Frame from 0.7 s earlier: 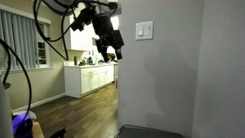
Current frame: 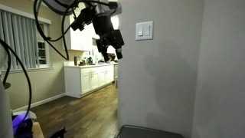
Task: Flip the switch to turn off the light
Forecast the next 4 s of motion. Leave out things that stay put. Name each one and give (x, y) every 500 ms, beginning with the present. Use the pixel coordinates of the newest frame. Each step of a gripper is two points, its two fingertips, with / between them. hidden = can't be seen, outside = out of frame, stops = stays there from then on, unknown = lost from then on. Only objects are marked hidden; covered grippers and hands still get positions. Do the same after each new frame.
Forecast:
black robot gripper: (107, 61)/(120, 58) (119, 52)/(129, 50) (130, 44)/(137, 41) (140, 36)/(144, 34) (147, 30)/(148, 30) (149, 30)/(150, 29) (150, 35)/(153, 34) (151, 40)/(155, 38) (152, 44)/(157, 41)

